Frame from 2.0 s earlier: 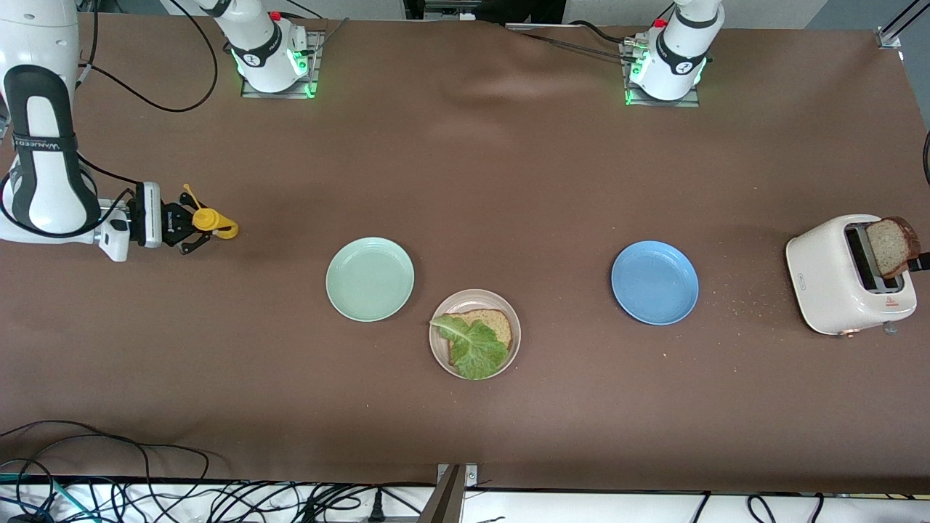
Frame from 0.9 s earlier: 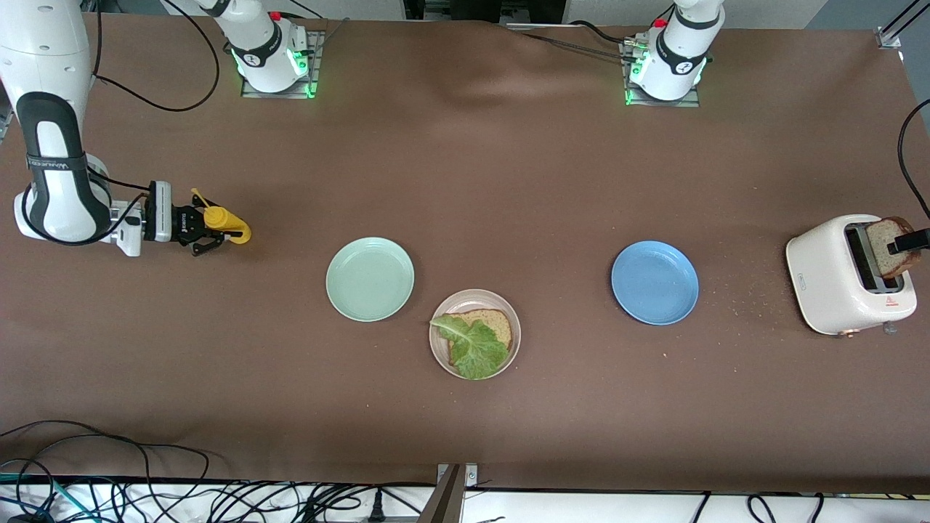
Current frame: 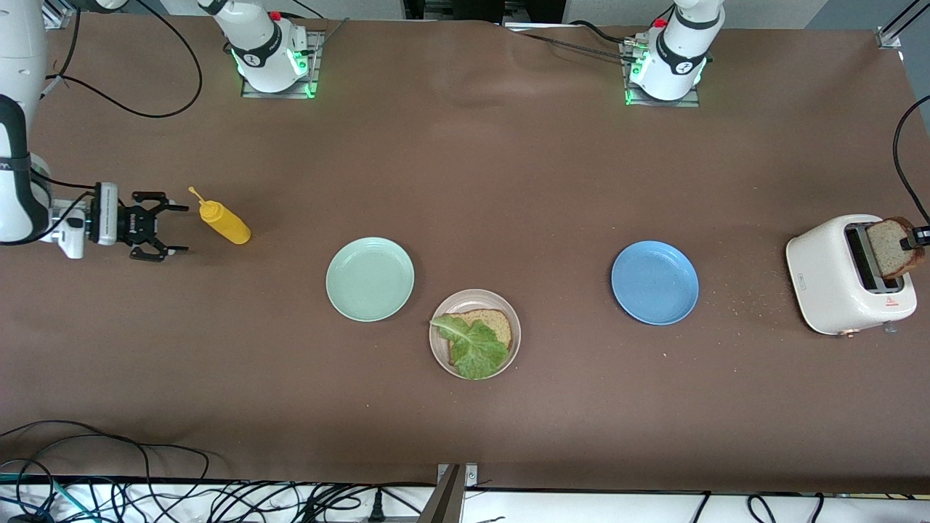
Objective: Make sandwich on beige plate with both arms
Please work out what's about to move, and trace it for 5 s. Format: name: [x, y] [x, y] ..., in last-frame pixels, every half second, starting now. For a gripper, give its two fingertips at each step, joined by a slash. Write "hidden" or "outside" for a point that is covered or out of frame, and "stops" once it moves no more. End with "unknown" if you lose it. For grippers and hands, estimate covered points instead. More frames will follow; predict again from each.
bread slice: [895, 247] [899, 252] [815, 266] [699, 292] [596, 316] [533, 337] [497, 353] [486, 349] [475, 344] stops
robot's left gripper: [905, 245]/[911, 245] outside [849, 258]/[852, 258] [708, 280]/[709, 280] [619, 314]/[620, 314] [560, 339]/[560, 339] [514, 350]/[515, 350] [499, 346]/[500, 346] [487, 339]/[488, 339] [492, 332]/[494, 332] [498, 332]/[511, 335]
robot's right gripper: [187, 247]/[187, 210] [149, 256]/[148, 213] [145, 262]/[149, 219] [121, 238]/[146, 203] [96, 203]/[148, 185] [83, 180]/[138, 180] [89, 191]/[142, 192] stops

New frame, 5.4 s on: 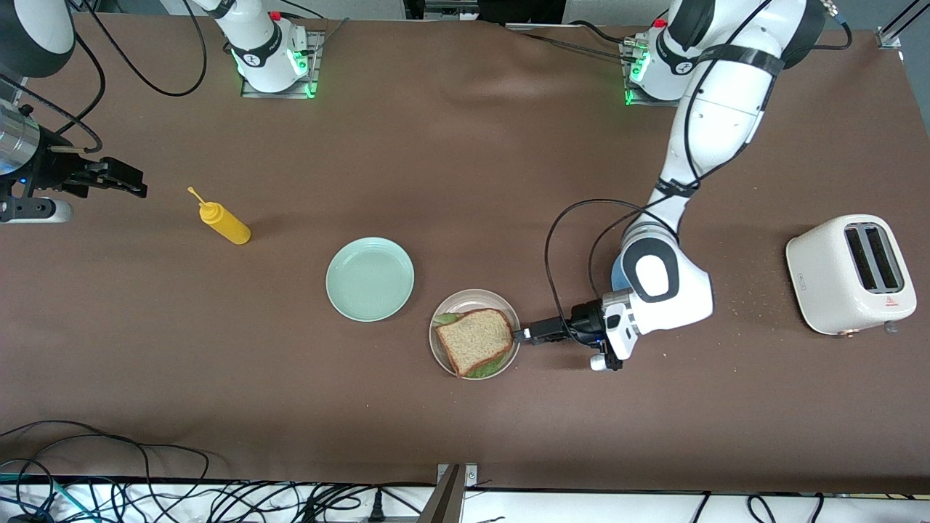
robot's left gripper: [514, 338]/[531, 341] [561, 345]/[588, 343] [654, 345]/[689, 344] [701, 327]/[745, 327] [737, 303]/[783, 300] [755, 301]/[801, 288] [780, 285]/[829, 271] [780, 253]/[830, 239] [775, 231]/[824, 218] [778, 214]/[829, 202] [783, 207]/[837, 198]

